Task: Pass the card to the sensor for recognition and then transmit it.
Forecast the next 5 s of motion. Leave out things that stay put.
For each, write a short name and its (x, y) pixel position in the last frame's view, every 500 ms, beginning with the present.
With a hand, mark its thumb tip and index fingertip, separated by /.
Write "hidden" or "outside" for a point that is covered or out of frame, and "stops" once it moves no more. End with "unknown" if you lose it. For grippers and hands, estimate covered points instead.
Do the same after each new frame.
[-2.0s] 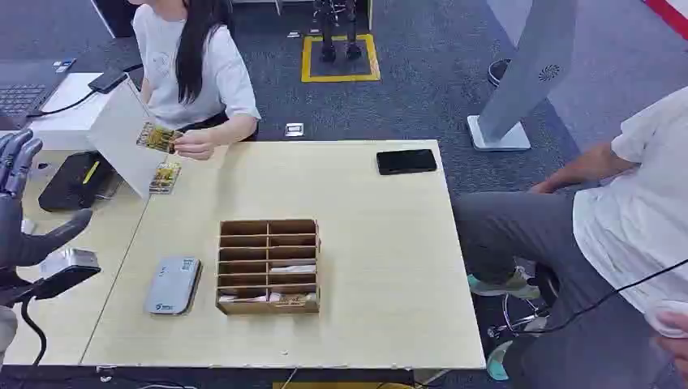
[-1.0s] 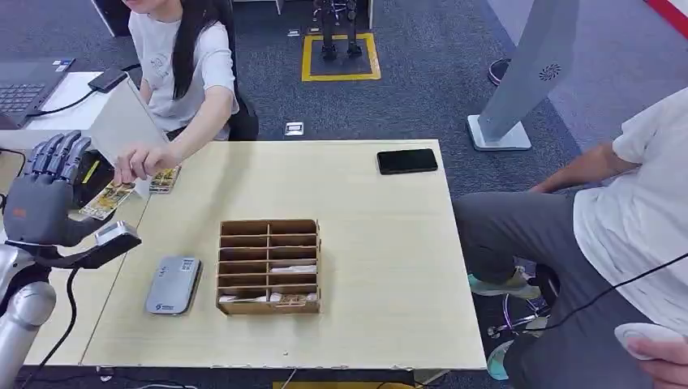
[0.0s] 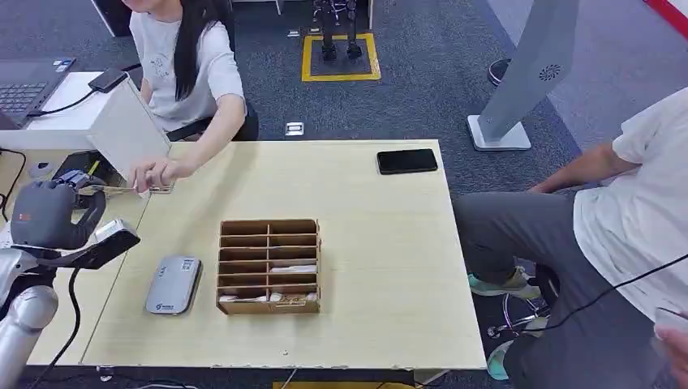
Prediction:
yellow patterned card: (107, 189) (125, 218) (143, 246) (161, 275) (161, 276) (160, 277) (159, 278) (154, 280) (149, 282) (146, 278) (145, 264)
grey card reader: (173, 285) (173, 285) (173, 285) (173, 285) (173, 285) (173, 285) (173, 285) (173, 286) (173, 287) (177, 288) (187, 289)
robot hand: (100, 193)/(100, 183) (119, 223)/(114, 211) (138, 253)/(129, 239) (157, 283)/(143, 268) (158, 283)/(144, 269) (159, 284)/(144, 270) (159, 285)/(144, 271) (154, 284)/(140, 271) (148, 283)/(135, 272) (145, 278)/(131, 269) (143, 267)/(127, 260)
human hand on the left: (144, 185)/(132, 186) (151, 177)/(140, 182) (158, 170)/(147, 179) (165, 162)/(155, 175) stops
human hand on the right: (667, 325)/(655, 330) (663, 337)/(648, 340) (659, 349)/(642, 351) (656, 361)/(635, 361) (649, 365)/(626, 365) (642, 368)/(617, 369) (636, 371)/(609, 372) outside outside outside outside

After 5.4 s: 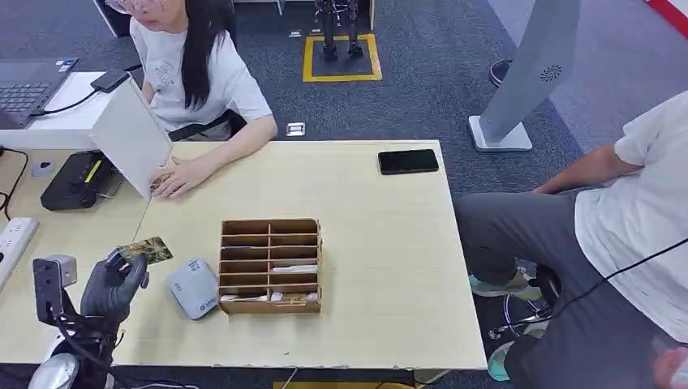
yellow patterned card: (144, 253) (103, 218) (82, 162) (98, 156) (131, 143) (162, 177) stops
robot hand: (142, 258)/(125, 254) (101, 225)/(83, 224) (82, 169)/(59, 164) (99, 162)/(75, 157) (145, 181)/(89, 132) (219, 270)/(192, 189) (267, 312)/(273, 256) (268, 322)/(281, 269) (264, 325)/(281, 271) (255, 315)/(269, 261) (247, 307)/(260, 254)
human hand on the left: (169, 160)/(149, 177) (167, 160)/(158, 171) (141, 148)/(126, 142) (125, 147)/(107, 160) (140, 149)/(131, 144) (159, 167)/(146, 175) (163, 165)/(152, 178) (161, 167)/(150, 179) (160, 169)/(148, 180) (162, 166)/(150, 181) (167, 160)/(155, 181)
human hand on the right: (675, 349)/(658, 358) (636, 301)/(611, 320) (615, 291)/(593, 312) (632, 294)/(607, 317) (678, 241)/(672, 261) (642, 224)/(638, 245) (602, 242)/(603, 260) (594, 256)/(585, 265) (588, 269)/(571, 273) (590, 273)/(572, 276) (601, 268)/(585, 270)

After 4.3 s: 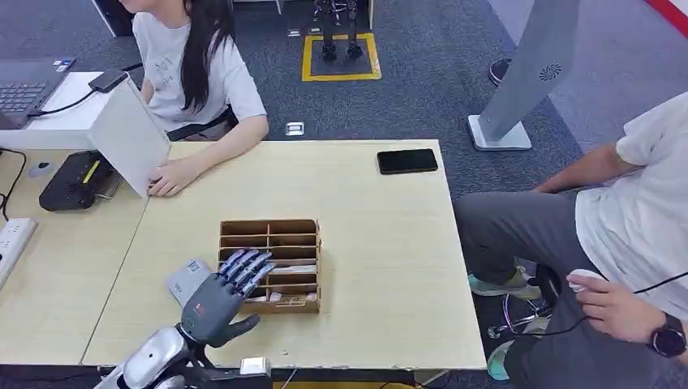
robot hand: (258, 318)/(273, 264) (250, 310)/(264, 257) (246, 305)/(256, 251) (248, 305)/(251, 246) (249, 305)/(253, 245) (249, 305)/(255, 244) (249, 307)/(256, 247) (244, 311)/(254, 250) (242, 312)/(252, 251) (240, 309)/(249, 258) (233, 290)/(239, 279)
human hand on the right: (586, 275)/(568, 278) (597, 270)/(580, 272) (605, 265)/(589, 267) (611, 261)/(595, 264) (609, 265)/(592, 268) (608, 269)/(591, 271) (609, 270)/(593, 272) stops

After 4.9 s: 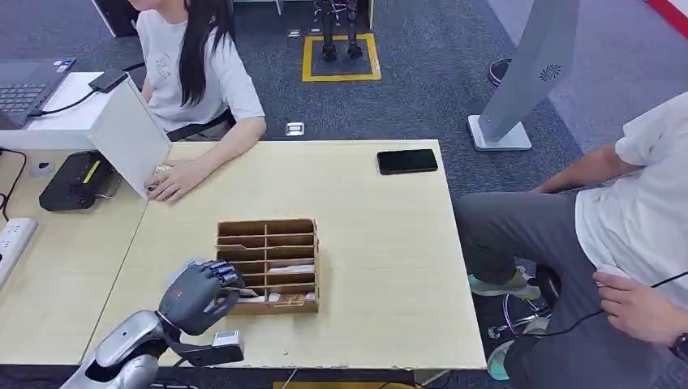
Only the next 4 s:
yellow patterned card: (239, 292) (227, 280) (216, 268) (204, 256) (173, 219) (147, 185) (144, 166) (141, 147) (139, 131)
robot hand: (235, 294)/(241, 283) (223, 275)/(230, 265) (211, 255)/(219, 248) (199, 235)/(209, 231) (163, 197)/(174, 193) (134, 162)/(145, 159) (130, 144)/(142, 140) (127, 125)/(138, 121) (125, 111)/(135, 106)
human hand on the left: (165, 164)/(146, 184) (164, 165)/(147, 183) (163, 167)/(147, 182) (162, 168)/(147, 182) (163, 174)/(165, 197) (162, 175)/(177, 205) (156, 161)/(165, 186) (150, 146)/(153, 167) (145, 134)/(143, 153)
human hand on the right: (611, 273)/(593, 276) outside outside outside outside (639, 271)/(633, 289) (654, 291)/(645, 306) (669, 311)/(658, 323) (682, 328)/(669, 336)

